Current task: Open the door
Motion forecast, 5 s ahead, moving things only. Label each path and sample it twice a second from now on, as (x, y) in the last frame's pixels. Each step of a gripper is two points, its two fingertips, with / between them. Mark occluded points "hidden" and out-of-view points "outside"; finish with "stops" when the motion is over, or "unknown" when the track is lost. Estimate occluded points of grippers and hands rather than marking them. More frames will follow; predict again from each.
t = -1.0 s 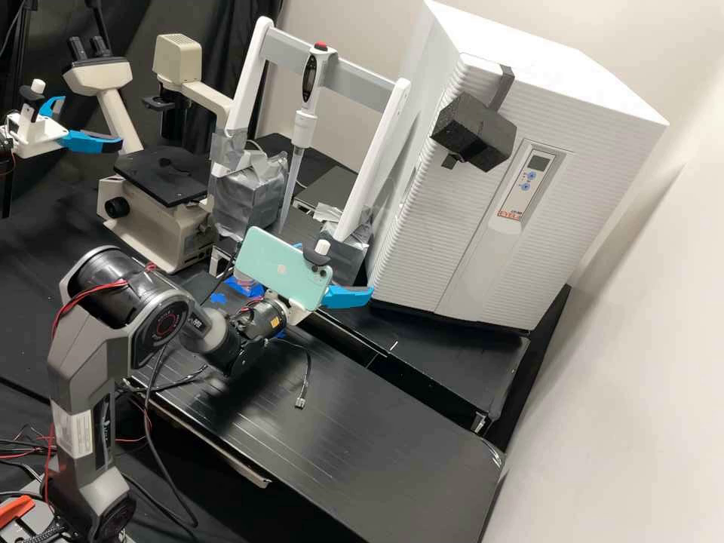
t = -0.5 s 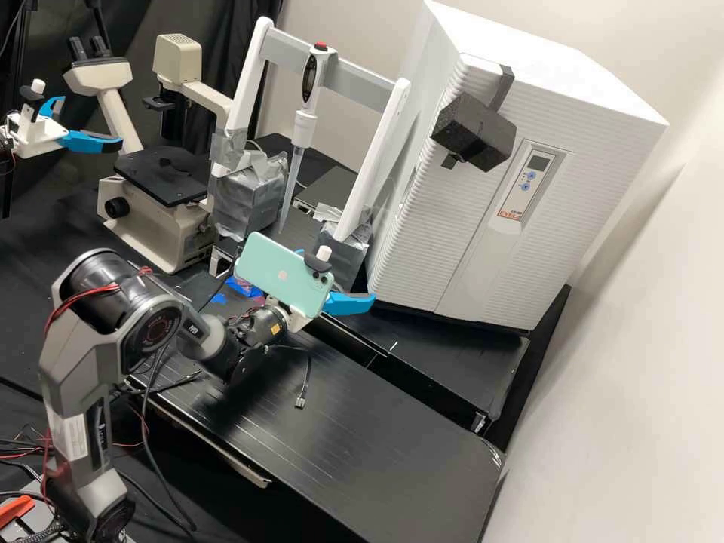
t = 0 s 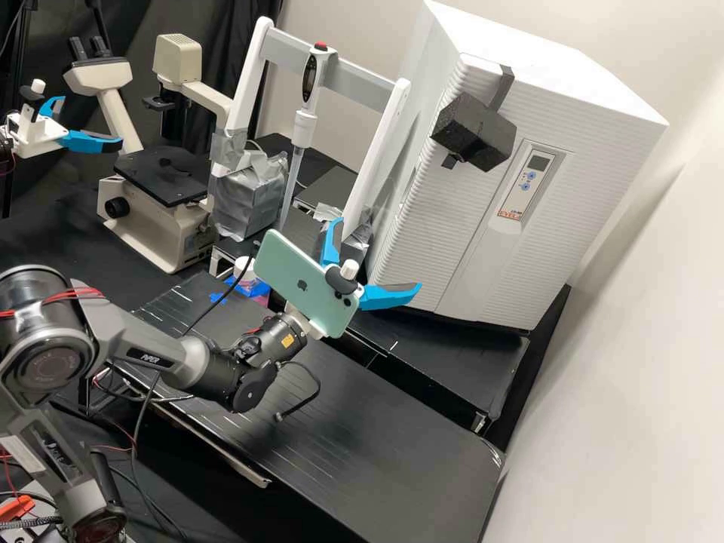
white incubator door: (506, 197) (506, 197) (506, 197) (506, 197) (506, 197) (506, 197) (506, 197) (506, 198) (511, 204) (522, 217) (536, 229)
right gripper: (343, 217)/(422, 285) (373, 194)/(452, 257) (387, 179)/(467, 240) (397, 170)/(476, 228) (408, 176)/(474, 226) (411, 175)/(465, 212) (416, 180)/(457, 207) (417, 181)/(451, 202) (424, 196)/(452, 214) (440, 227)/(463, 243) (463, 260)/(479, 277)

